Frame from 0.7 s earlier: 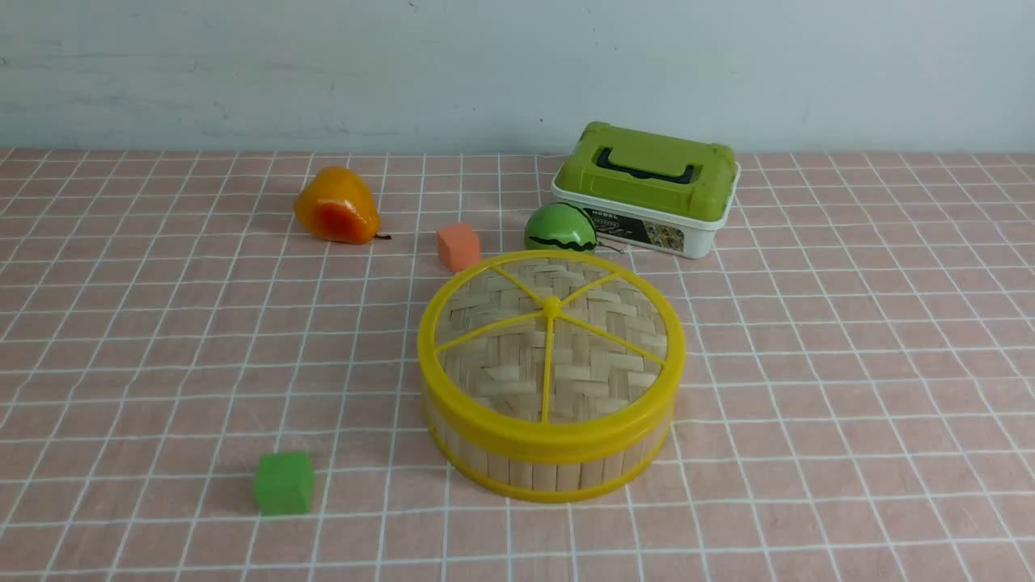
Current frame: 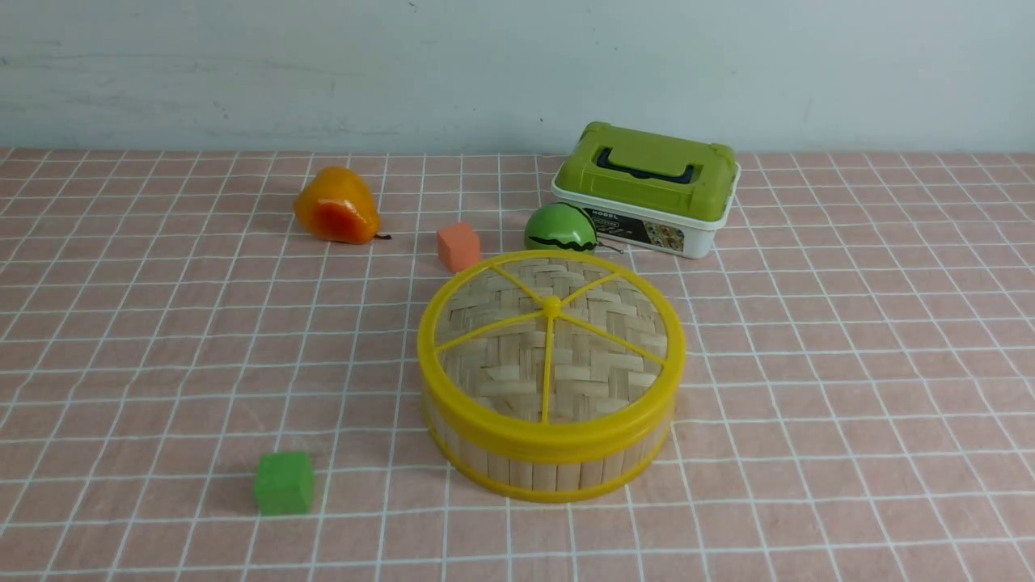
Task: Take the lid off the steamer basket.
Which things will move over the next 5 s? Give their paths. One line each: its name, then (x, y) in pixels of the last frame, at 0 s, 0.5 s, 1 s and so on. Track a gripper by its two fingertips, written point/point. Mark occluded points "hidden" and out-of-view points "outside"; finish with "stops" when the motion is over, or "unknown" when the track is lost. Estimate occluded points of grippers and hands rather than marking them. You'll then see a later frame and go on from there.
yellow-rimmed woven bamboo steamer lid: (551, 348) (551, 348) (551, 348) (551, 348) (551, 348) (551, 348) (551, 348) (551, 348) (551, 348) (559, 350) (743, 235)
robot's right gripper: outside outside outside outside outside outside (792, 263)/(795, 262) (537, 275)/(574, 261) (512, 299)/(549, 285) (518, 292)/(527, 289) (655, 104)/(667, 99)

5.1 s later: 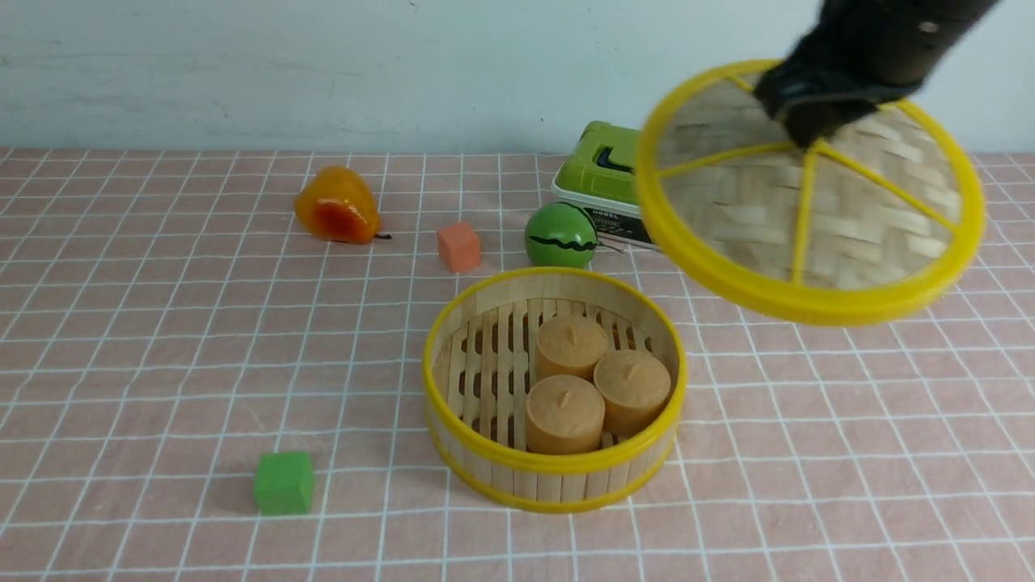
yellow-rimmed woven bamboo steamer lid: (809, 192) (828, 304) (843, 394) stops
robot's right gripper: (769, 117)/(782, 113) (862, 298)/(873, 298) (818, 332)/(837, 332) (935, 131)/(976, 130) outside outside outside outside outside stops

